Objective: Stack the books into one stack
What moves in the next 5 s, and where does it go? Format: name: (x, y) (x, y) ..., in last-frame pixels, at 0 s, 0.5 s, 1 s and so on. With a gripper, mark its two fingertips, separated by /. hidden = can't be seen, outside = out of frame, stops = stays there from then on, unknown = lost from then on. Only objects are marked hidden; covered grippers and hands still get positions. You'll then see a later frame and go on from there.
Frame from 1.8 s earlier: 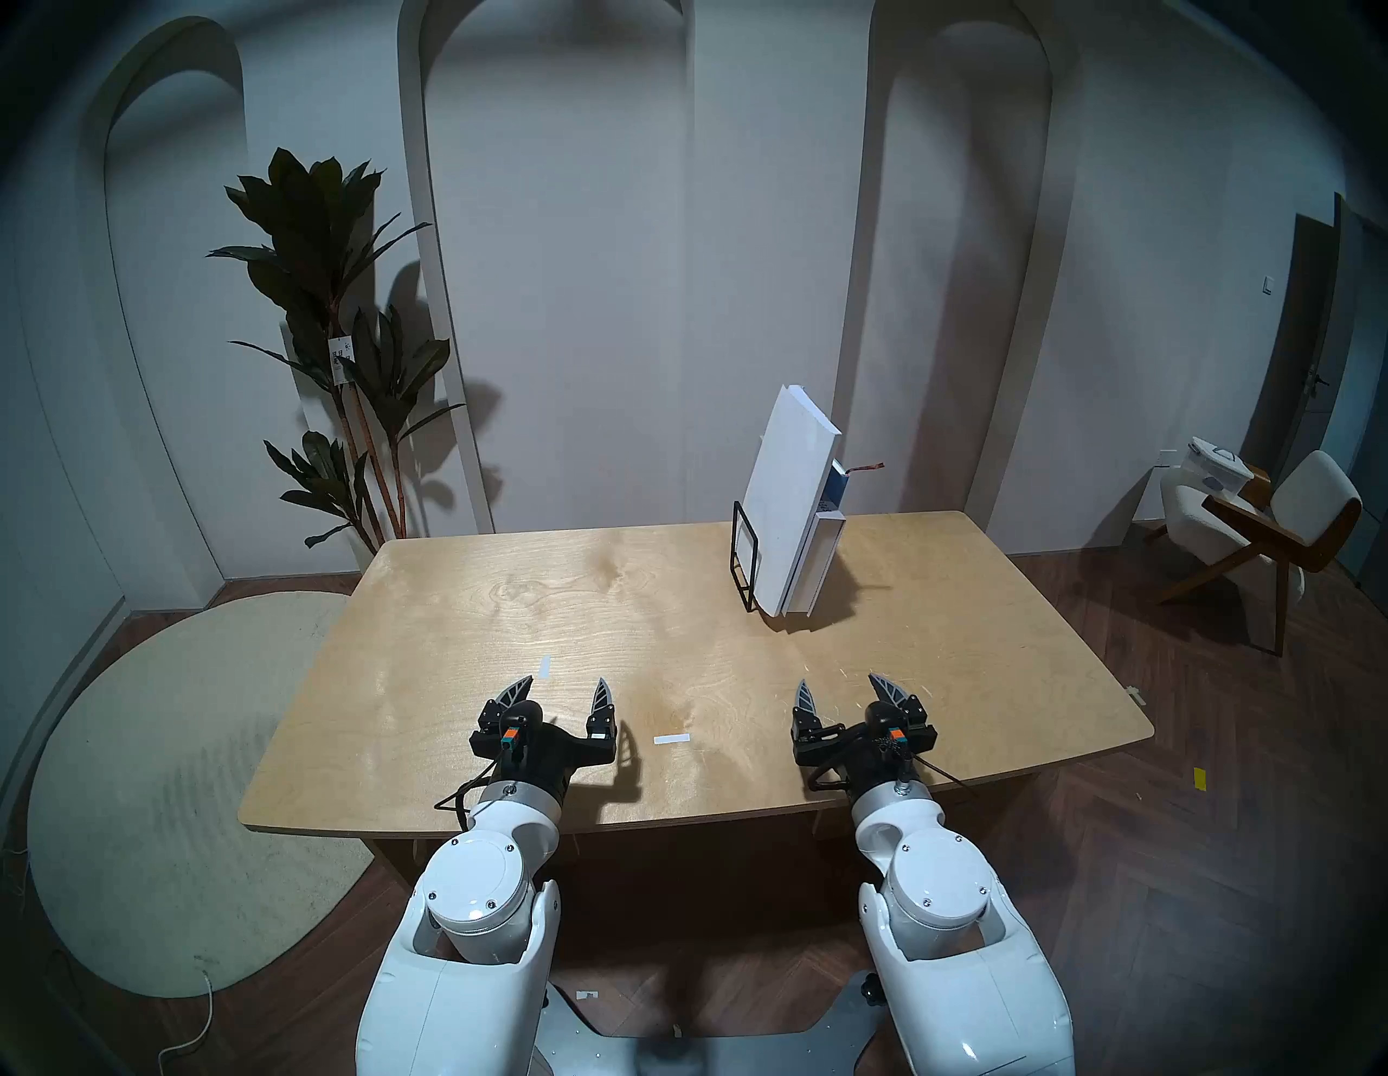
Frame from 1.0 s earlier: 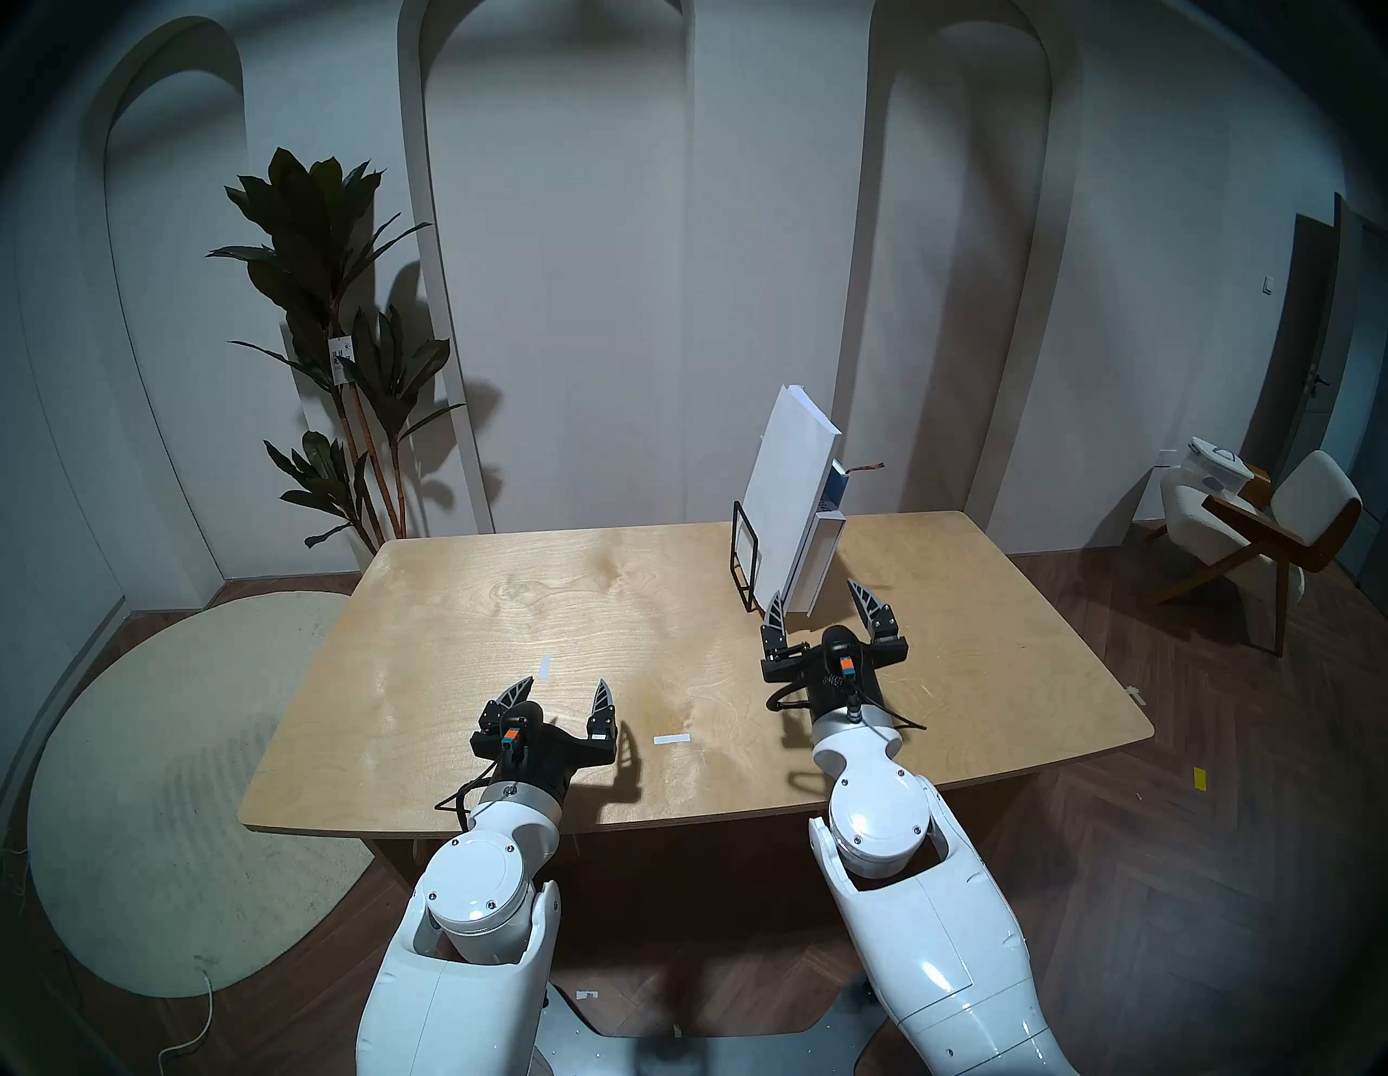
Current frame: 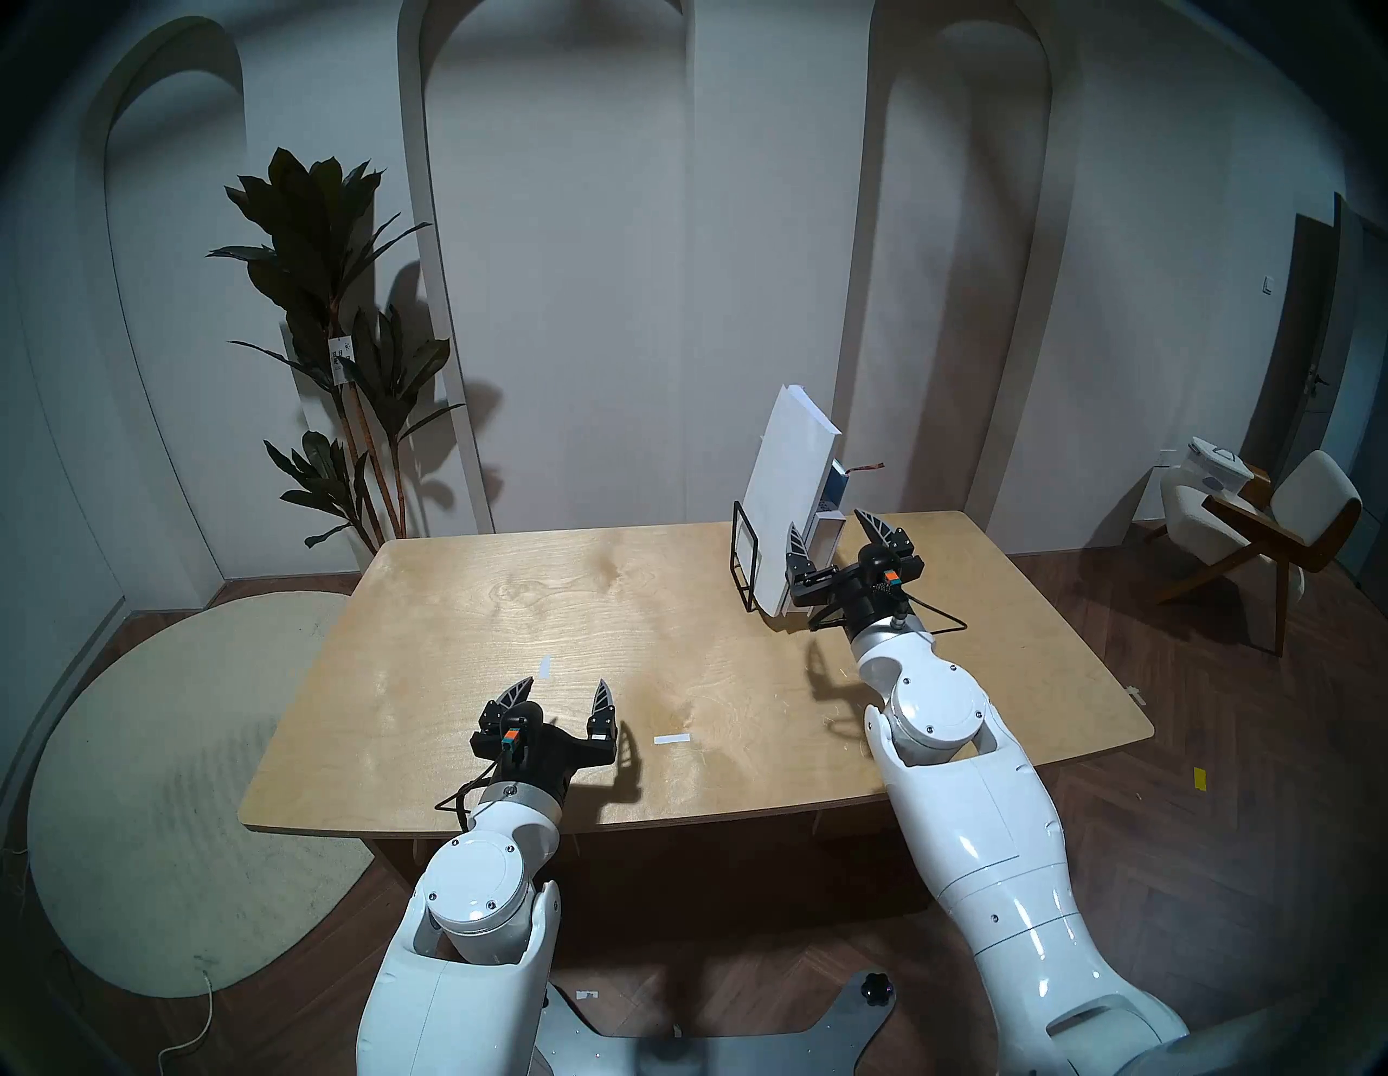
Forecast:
white booklet: (787, 497) (787, 497) (787, 497) (787, 497) (786, 497) (796, 492) (801, 476) (783, 424) (763, 383) (725, 428) (689, 519)
robot's right gripper: (852, 509)/(791, 522) (843, 480)/(784, 497) (826, 466)/(770, 481) (811, 462)/(756, 477) (811, 457)/(797, 459) (822, 460)/(812, 461) (823, 428)/(813, 429) (794, 378)/(784, 379) (772, 331)/(761, 333) (701, 378)/(692, 383) (658, 485)/(652, 492)

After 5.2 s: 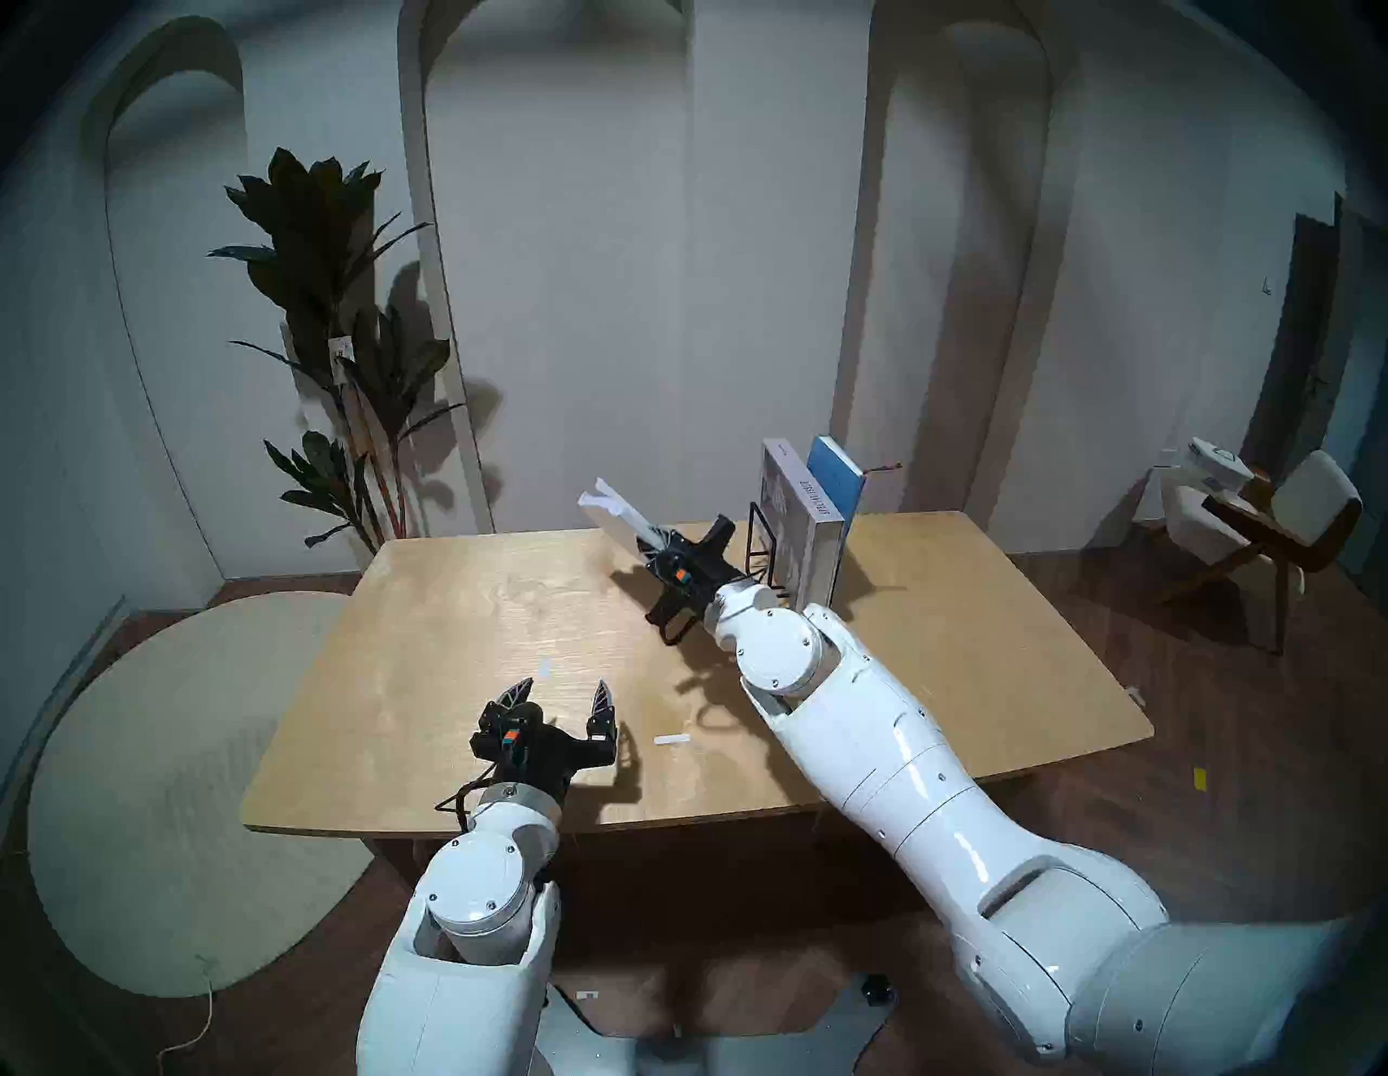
white booklet: (679, 557) (678, 581) (677, 605) (679, 603) (674, 605) (674, 602) (671, 598) (668, 612) stops
robot's right gripper: (641, 526)/(635, 533) (606, 572)/(602, 580) (618, 592)/(614, 599) (616, 587)/(612, 594) (624, 596)/(620, 602) (631, 586)/(595, 628) (647, 552)/(601, 584) (655, 545)/(606, 572) (691, 495)/(636, 518) (742, 458)/(680, 480) (830, 452)/(761, 468)

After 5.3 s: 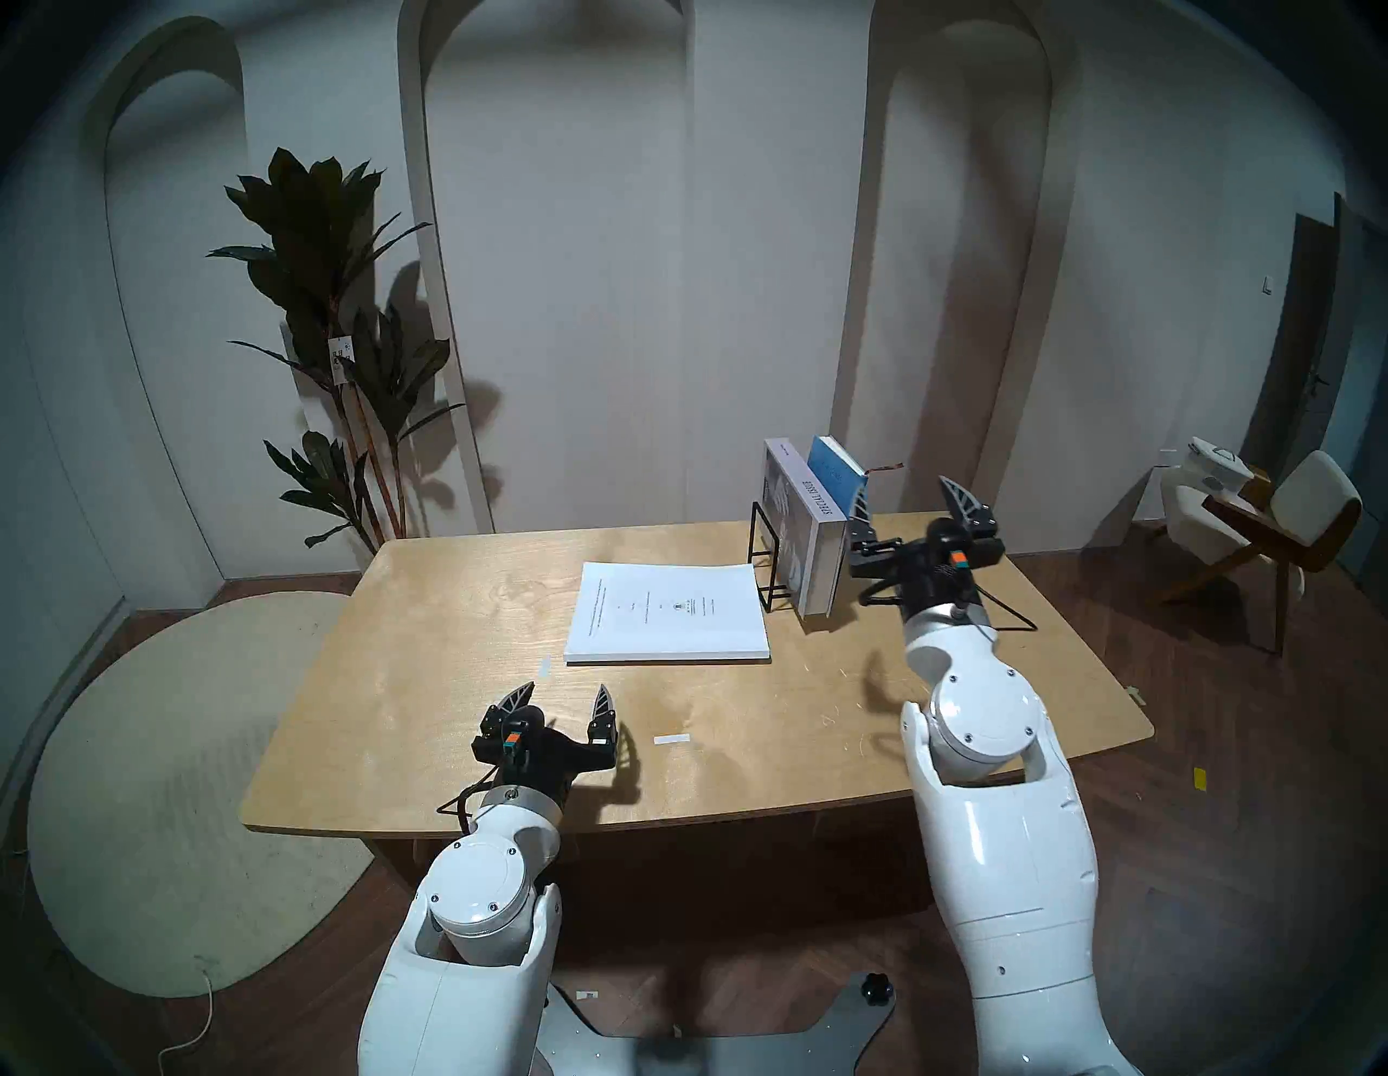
robot's left gripper: (536, 686)/(601, 689) (536, 686)/(601, 688) (536, 683)/(601, 686) (546, 661)/(611, 670) (601, 602)/(667, 619) (665, 566)/(729, 583) (727, 581)/(789, 599) (782, 589)/(845, 608) (808, 580)/(870, 598) (823, 586)/(883, 602) (796, 581)/(855, 585)
robot's right gripper: (928, 475)/(856, 482) (1057, 534)/(980, 526) (1049, 616)/(978, 609) (1037, 635)/(968, 635) stops

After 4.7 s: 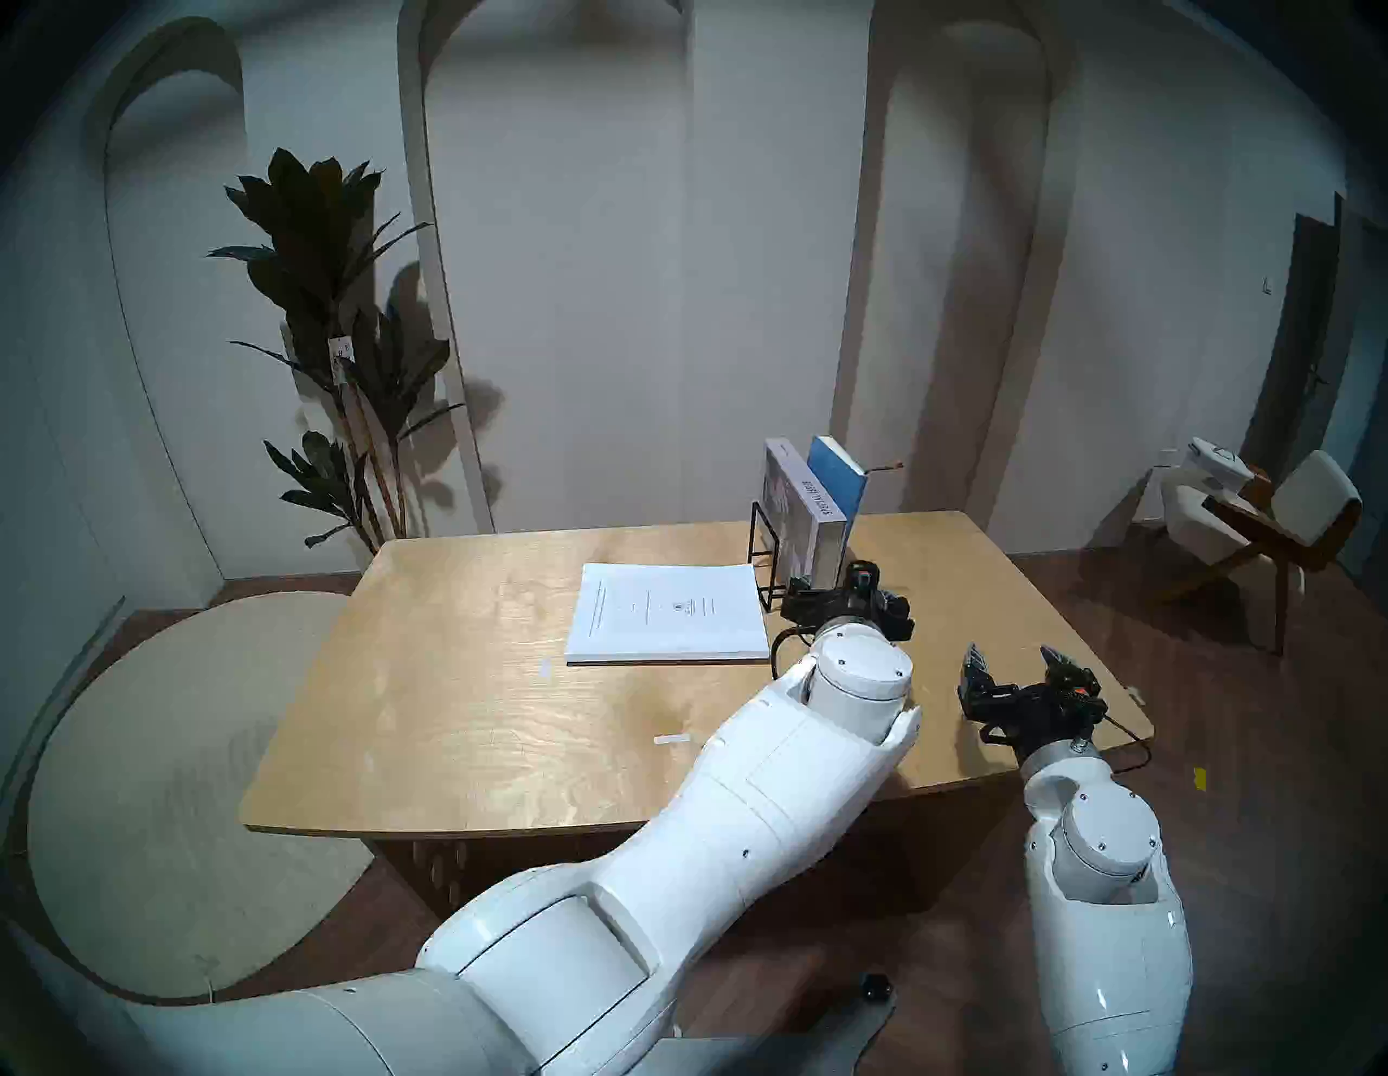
thick gray book with portrait cover: (802, 527) (802, 527) (802, 527) (802, 527) (800, 525) (795, 518) (793, 504) (779, 467) (759, 413) (739, 360) (679, 364)
robot's left gripper: (816, 579)/(877, 591) (791, 586)/(849, 584) (798, 569)/(856, 565) (792, 538)/(850, 536) (783, 533)/(840, 531) (796, 528)/(818, 528) (790, 521)/(810, 523) (810, 474)/(831, 474) (801, 416)/(824, 415) (762, 388)/(786, 385) (696, 427)/(720, 425)

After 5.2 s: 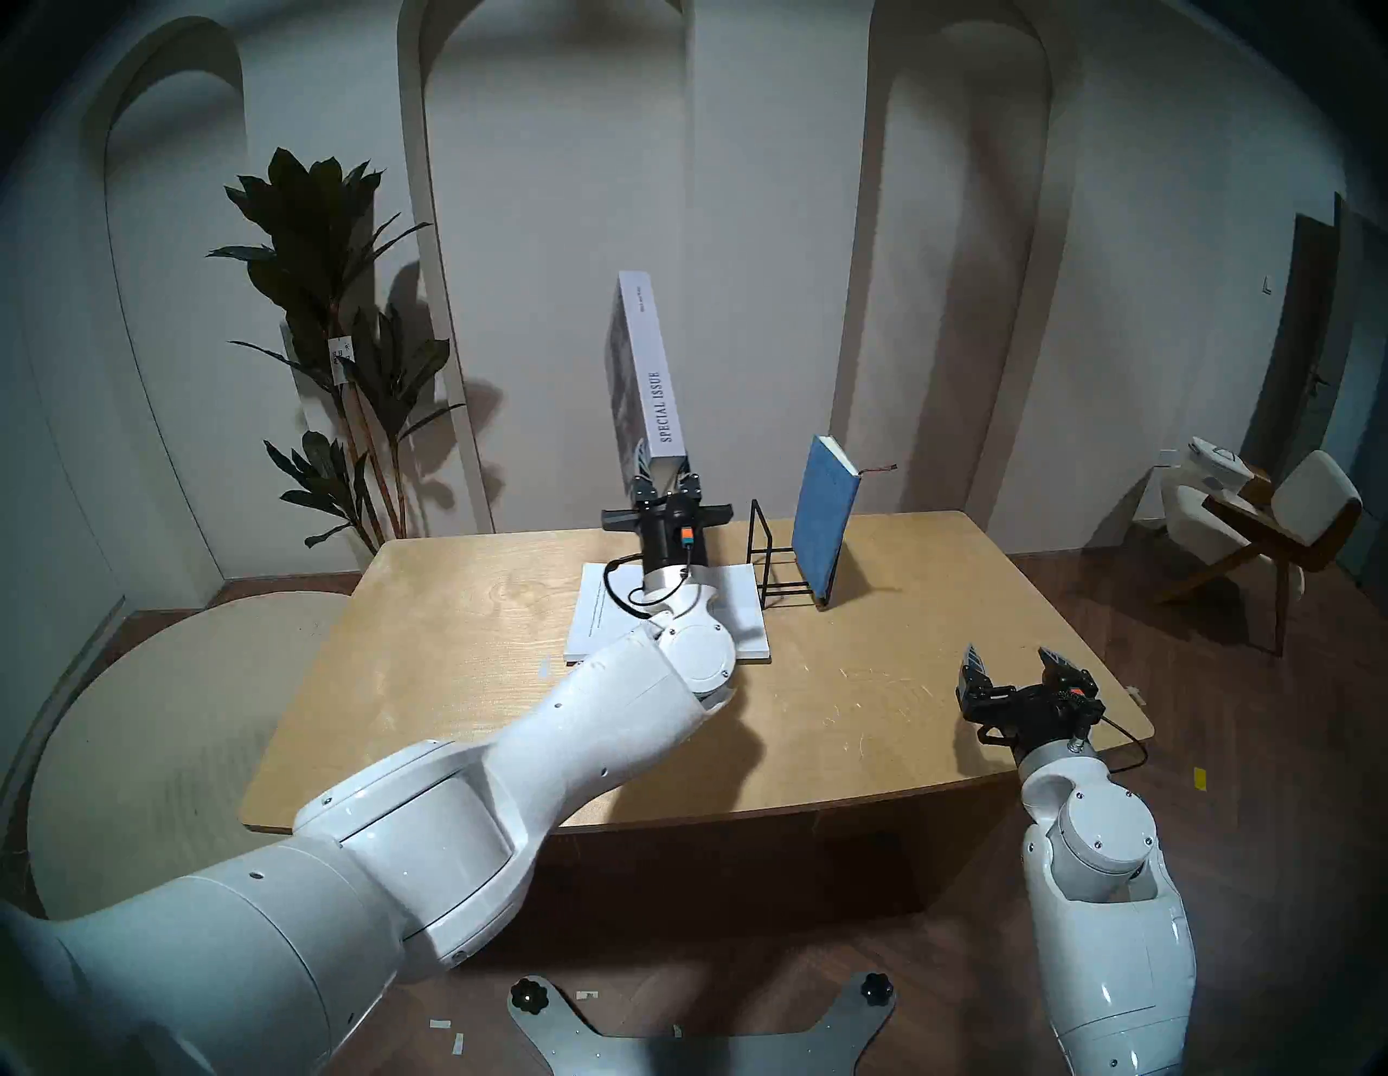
thick gray book with portrait cover: (644, 382) (584, 389) (608, 427) (664, 511) (673, 551) (671, 581) (641, 583) (632, 587) stops
robot's left gripper: (654, 442)/(677, 442) (579, 446)/(599, 451) (599, 486)/(613, 495) (632, 581)/(637, 590) (624, 627)/(622, 633) (625, 622)/(620, 631) (593, 609)/(586, 621) (600, 651)/(590, 662) (605, 632)/(596, 644) (615, 650)/(573, 676) (645, 599)/(599, 611)

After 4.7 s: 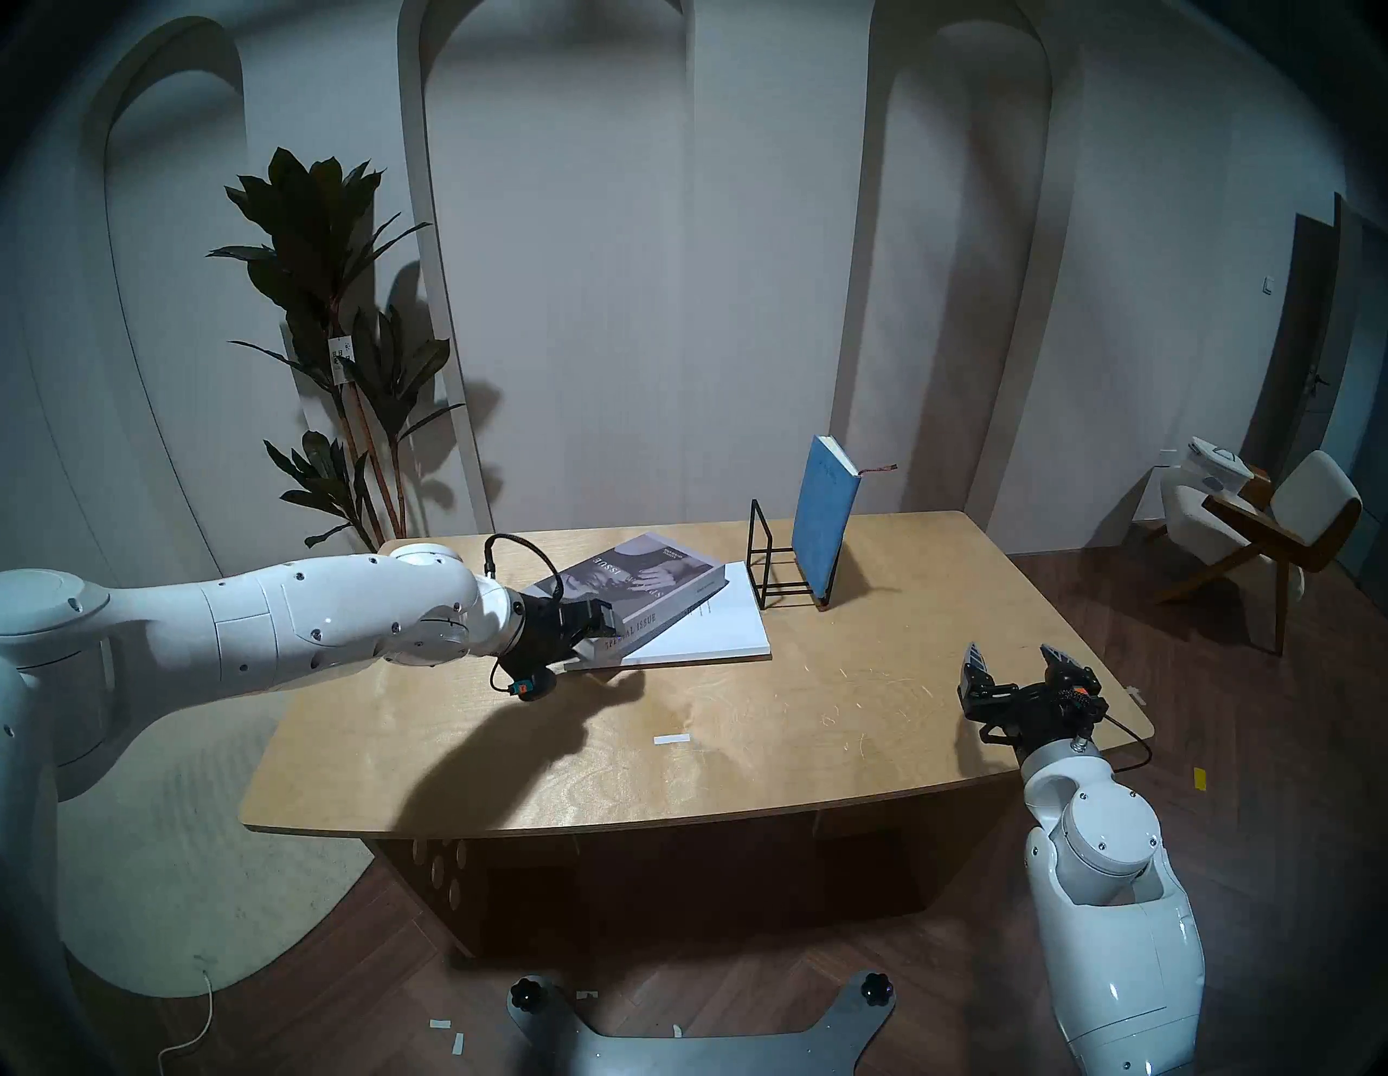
robot's left gripper: (623, 638)/(579, 656) (644, 613)/(598, 627) (632, 535)/(597, 572) (594, 452)/(591, 514) (498, 437)/(524, 501) (364, 449)/(413, 499) (341, 468)/(400, 506) (333, 468)/(396, 501) (328, 468)/(393, 499) stops
robot's right gripper: (1036, 644)/(970, 642) (1036, 644)/(970, 641) (1034, 643)/(969, 640) (1007, 587)/(939, 587) (1002, 538)/(934, 545) (975, 514)/(911, 528) (946, 511)/(885, 521) (897, 505)/(839, 510) (879, 494)/(824, 496) (865, 490)/(811, 496) (857, 485)/(805, 492)

